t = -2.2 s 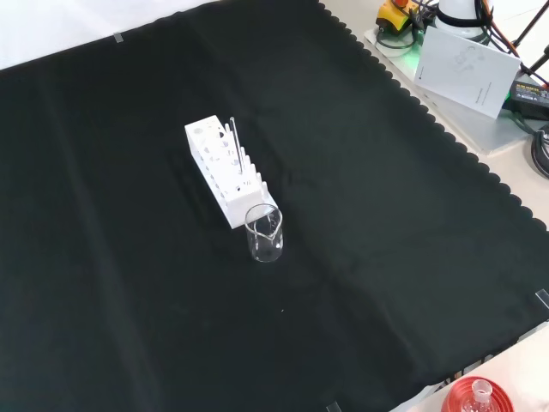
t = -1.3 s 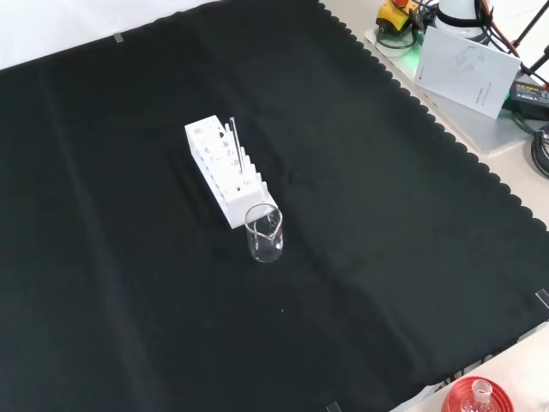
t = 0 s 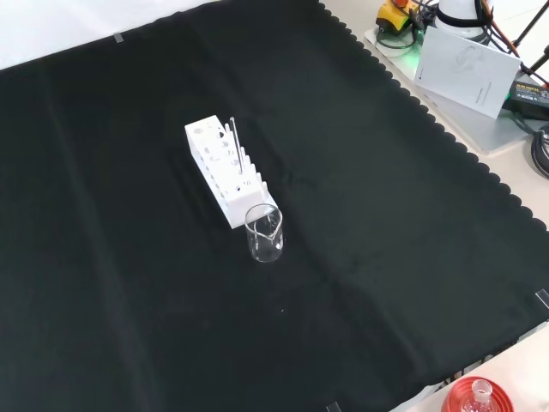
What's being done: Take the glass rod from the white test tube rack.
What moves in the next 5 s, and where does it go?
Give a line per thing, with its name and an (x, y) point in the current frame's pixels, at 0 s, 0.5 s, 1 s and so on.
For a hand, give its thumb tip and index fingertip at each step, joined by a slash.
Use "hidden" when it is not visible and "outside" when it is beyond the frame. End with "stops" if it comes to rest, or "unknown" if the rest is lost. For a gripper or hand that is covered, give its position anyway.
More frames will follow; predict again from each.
white five-fingered robot hand: outside outside outside outside outside (273, 43)/(221, 36) (271, 64)/(218, 61) (272, 82)/(219, 81) (272, 99)/(222, 101) (268, 115)/(221, 120) (258, 124)/(216, 130)

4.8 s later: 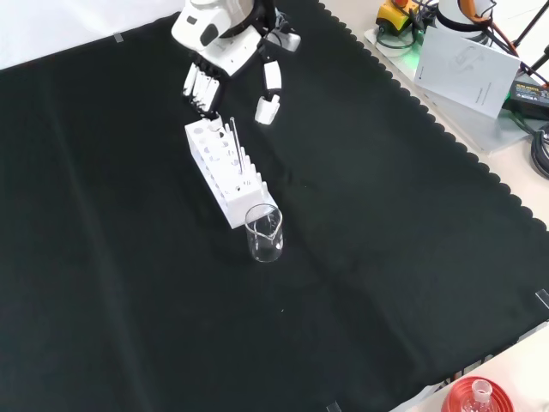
white five-fingered robot hand: (262, 122)/(217, 128) (254, 125)/(217, 130) (249, 129)/(220, 132) (245, 133)/(220, 135) (240, 132)/(222, 134) (234, 134)/(225, 132) (239, 131)/(220, 134) (240, 133)/(220, 137) (240, 136)/(224, 139) (237, 135)/(227, 136) (238, 129)/(229, 130)

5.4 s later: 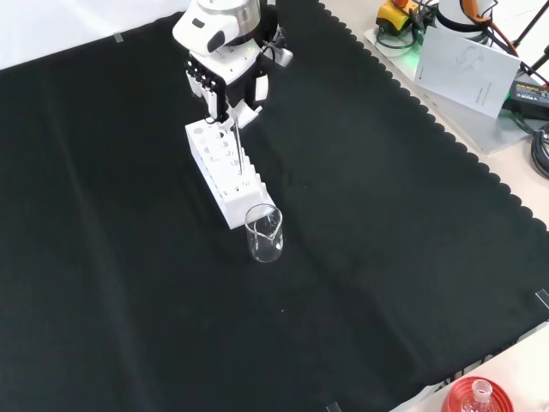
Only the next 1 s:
glass rod: (240, 155) (243, 144) (246, 132)
white five-fingered robot hand: (238, 124)/(230, 125) (244, 111)/(236, 112) (250, 97)/(242, 96)

